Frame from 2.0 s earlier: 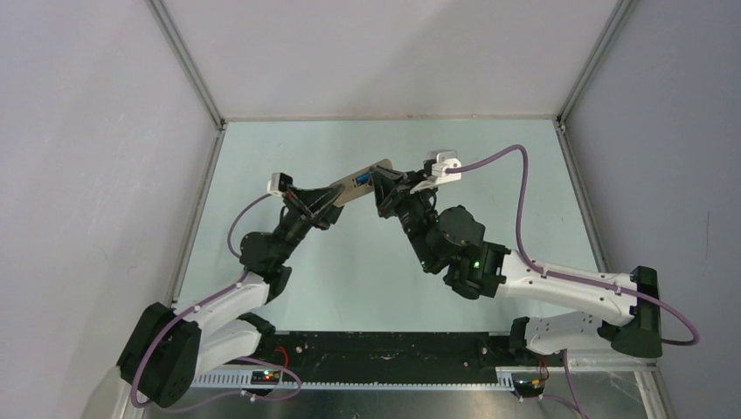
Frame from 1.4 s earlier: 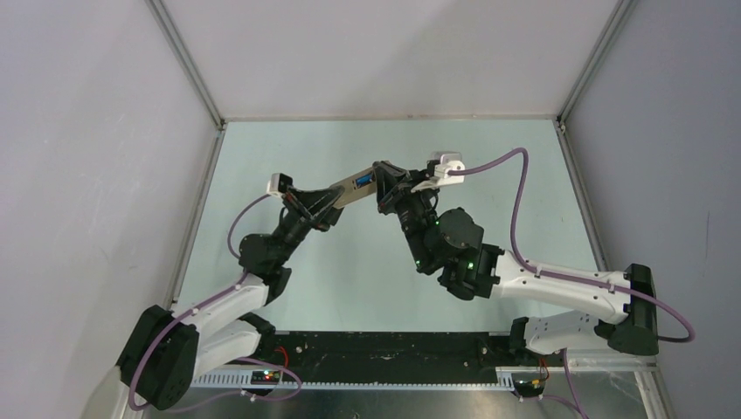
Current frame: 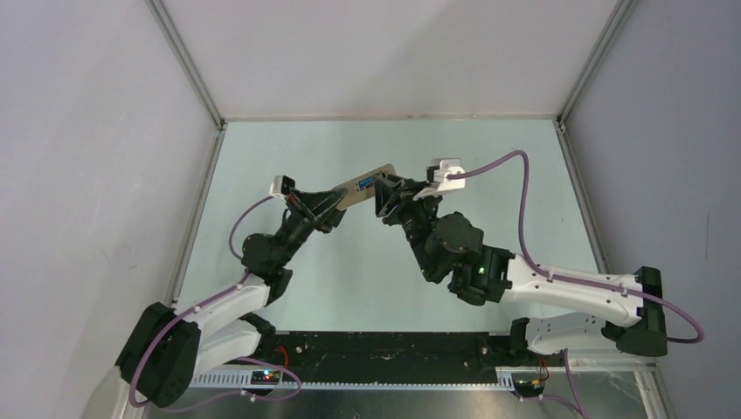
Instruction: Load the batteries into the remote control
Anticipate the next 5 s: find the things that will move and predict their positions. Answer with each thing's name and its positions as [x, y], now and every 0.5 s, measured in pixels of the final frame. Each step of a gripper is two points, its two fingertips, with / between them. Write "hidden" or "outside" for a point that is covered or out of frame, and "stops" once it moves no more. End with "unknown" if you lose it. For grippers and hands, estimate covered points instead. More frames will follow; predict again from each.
beige remote control: [364, 186] [374, 192] [391, 212] [395, 224] stops
blue batteries: [368, 183] [378, 187] [399, 211] [403, 223] stops
robot's left gripper: [351, 190]/[347, 188] [359, 193]/[356, 191] [379, 211]/[377, 208] [385, 220]/[383, 217] stops
robot's right gripper: [376, 175]/[389, 174] [389, 174]/[411, 173] [411, 197]/[426, 197] [412, 222]/[418, 222] [413, 223]/[419, 223] [414, 221]/[426, 222] [418, 221]/[422, 221] [418, 221]/[420, 221] [416, 219]/[417, 219] stops

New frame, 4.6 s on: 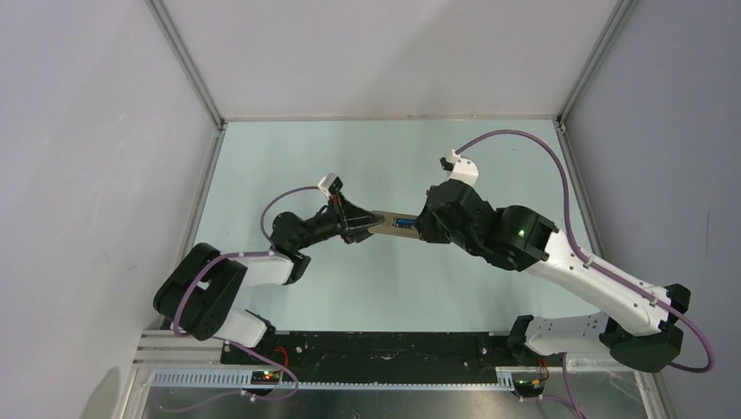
beige remote control: [397, 225] [396, 225] [396, 225] [395, 226] [397, 231] [402, 234] [399, 233] [383, 231] [369, 231] [355, 231] [345, 231]
blue batteries: [406, 223] [406, 224] [405, 224] [404, 224] hidden hidden [405, 236] [390, 235] [377, 234] [363, 233] [354, 233]
robot's left gripper: [387, 221]/[386, 218] [386, 221]/[385, 218] [386, 220]/[385, 216] [386, 219]/[384, 216] [388, 227]/[388, 224] [390, 224]/[389, 222] [390, 229]/[389, 228] [363, 219]/[363, 219] [339, 225]/[341, 223] stops
robot's right gripper: [416, 222]/[416, 222] [414, 224]/[414, 224] [412, 225]/[412, 225] [410, 226]/[410, 226] [399, 230]/[399, 230] [401, 226]/[401, 226] [416, 209]/[430, 210] [432, 215]/[447, 220] [405, 233]/[417, 234] [395, 224]/[405, 224] [398, 221]/[406, 221]

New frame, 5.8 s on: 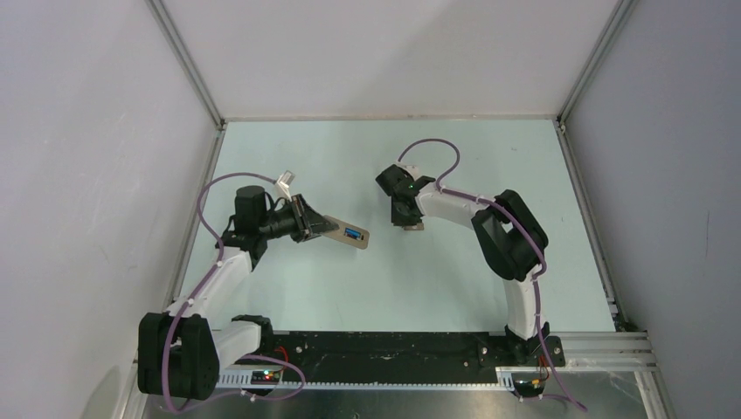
beige remote control: [345, 231] [345, 231] [348, 222] [349, 200] [348, 185] stops
blue batteries: [354, 233] [354, 233] [357, 223] [359, 200] [359, 185] [357, 180] stops
small beige battery cover: [413, 227] [409, 221] [403, 198] [377, 180] [358, 173] [353, 172] [349, 170] stops
robot's left gripper: [335, 227]/[337, 226] [335, 227]/[337, 226] [336, 218]/[338, 216] [338, 196]/[338, 193] [335, 178]/[334, 175] stops
robot's right gripper: [403, 223]/[406, 223] [402, 222]/[402, 222] [395, 188]/[395, 188] [374, 166]/[374, 166] [346, 158]/[346, 158] [339, 158]/[339, 158] stops

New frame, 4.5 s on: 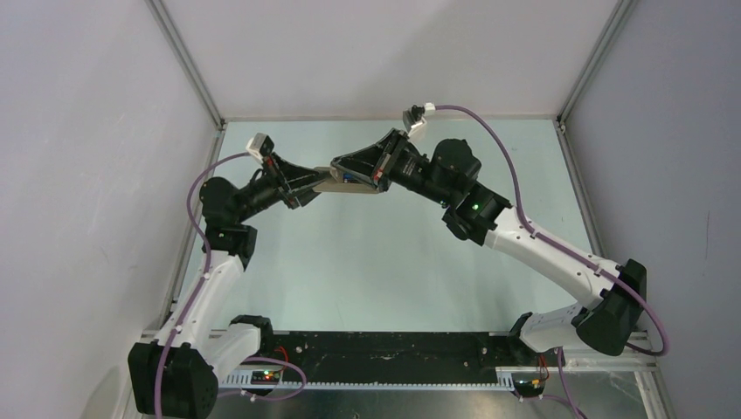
beige remote control: [346, 179] [346, 181] [346, 182] [346, 182] [346, 182] [346, 182] [346, 185] [348, 192] [350, 197] stops
small beige battery cover: [345, 174] [346, 174] [349, 175] [352, 176] [353, 177] [353, 177] [355, 182] [356, 189] [358, 193] stops
robot's left gripper: [332, 177]/[330, 173] [332, 177]/[331, 174] [333, 178]/[331, 174] [333, 178]/[331, 175] [333, 177]/[331, 174] [333, 179]/[331, 175] [333, 183]/[332, 180] [335, 190]/[334, 187] stops
robot's right gripper: [334, 160]/[334, 160] [336, 160]/[336, 160] [338, 162]/[338, 162] [346, 163]/[346, 163] [354, 168]/[355, 169] [363, 171]/[363, 172] [370, 181]/[371, 184] [373, 185]/[376, 190] [375, 190]/[377, 193] [382, 190]/[384, 192] [387, 187]/[392, 193]

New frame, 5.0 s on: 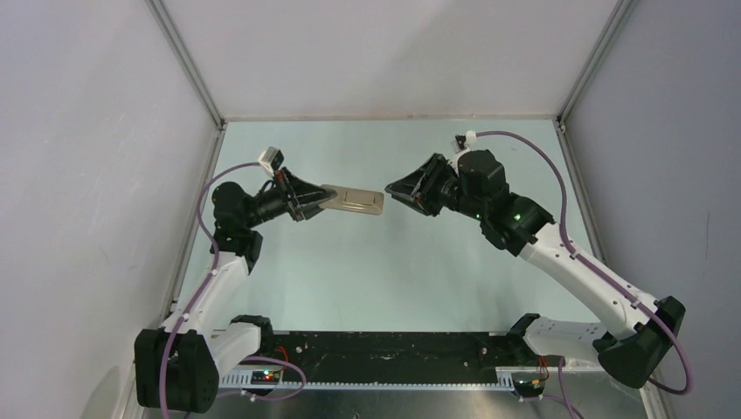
beige remote control: [352, 199] [355, 212] [355, 215] [355, 215] [353, 215] [352, 215] [351, 213] [353, 211] [357, 207] stops
small beige battery cover: [360, 198] [362, 212] [362, 215] [362, 215] [361, 215] [360, 215] [358, 213] [360, 212] [364, 208] stops
robot's left gripper: [338, 195]/[337, 192] [342, 210]/[341, 208] [342, 211]/[342, 208] [342, 211]/[342, 208] [342, 211]/[342, 208] [342, 209]/[342, 207] [341, 207]/[341, 205] [345, 205]/[345, 204] [347, 201]/[346, 198] [345, 196]/[344, 193] [343, 195]/[343, 192]
robot's right gripper: [387, 188]/[392, 193] [384, 209]/[391, 213] [384, 215]/[386, 216] [380, 218]/[380, 218] [378, 219]/[378, 219] [375, 220]/[375, 220] [370, 217]/[374, 219] [369, 213]/[381, 218] [376, 213]/[390, 219] [372, 209]/[400, 222] [377, 201]/[397, 216]

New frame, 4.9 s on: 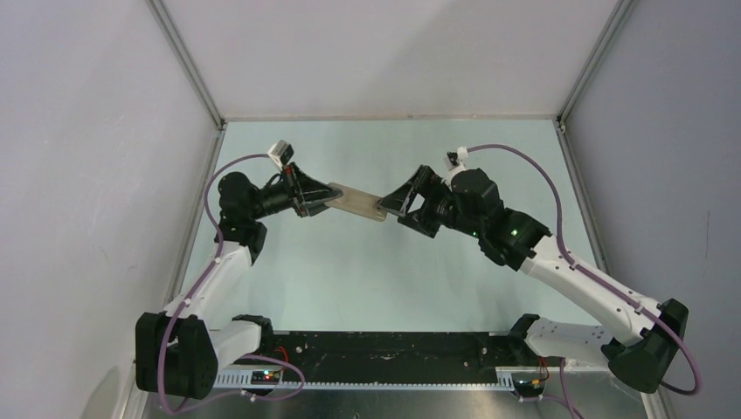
beige remote control: [357, 201] [357, 201] [354, 201] [354, 202] [353, 203] [357, 231] [356, 248] [354, 256] [353, 259] [364, 238] [419, 230]
small beige battery cover: [364, 203] [364, 203] [361, 203] [362, 205] [362, 207] [366, 233] [364, 250] [363, 257] [362, 260] [372, 241] hidden
robot's left gripper: [343, 195]/[343, 192] [343, 195]/[343, 192] [342, 194]/[341, 191] [341, 194]/[340, 192] [339, 195]/[339, 195] [345, 226]/[343, 231] [345, 245]/[342, 252] [342, 249]/[339, 257] [341, 252]/[337, 259] [352, 199]/[339, 242] [312, 153]/[320, 156]
robot's right gripper: [378, 203]/[398, 218] [377, 200]/[391, 211] [375, 203]/[381, 208] [369, 200]/[381, 211] [391, 194]/[407, 203] [383, 221]/[392, 221] [362, 266]/[361, 256] [357, 269]/[353, 260] [359, 268]/[354, 262] [364, 247]/[364, 245] [410, 230]/[427, 233]

